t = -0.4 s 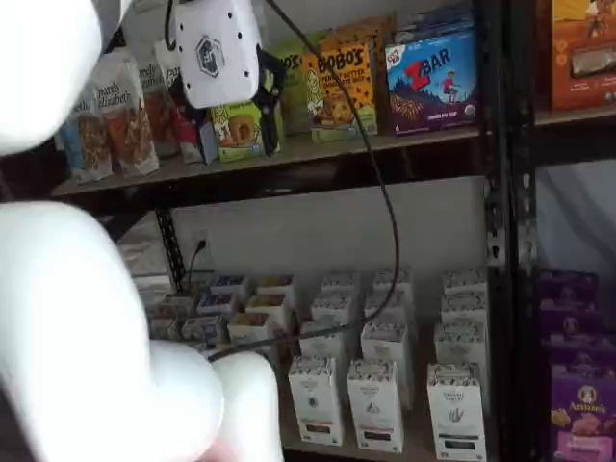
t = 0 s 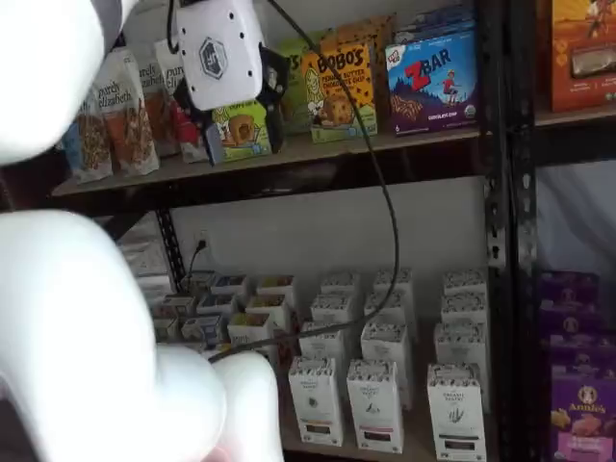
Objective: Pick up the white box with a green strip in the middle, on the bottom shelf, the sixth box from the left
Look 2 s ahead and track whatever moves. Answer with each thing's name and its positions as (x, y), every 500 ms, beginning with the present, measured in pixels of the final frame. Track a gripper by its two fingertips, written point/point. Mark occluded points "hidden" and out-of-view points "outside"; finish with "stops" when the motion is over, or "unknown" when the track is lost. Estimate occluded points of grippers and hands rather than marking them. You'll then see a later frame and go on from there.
gripper: (218, 153)/(273, 142) (245, 182)/(299, 171) (266, 230)/(318, 223) (284, 275)/(333, 270) (299, 312)/(346, 310)

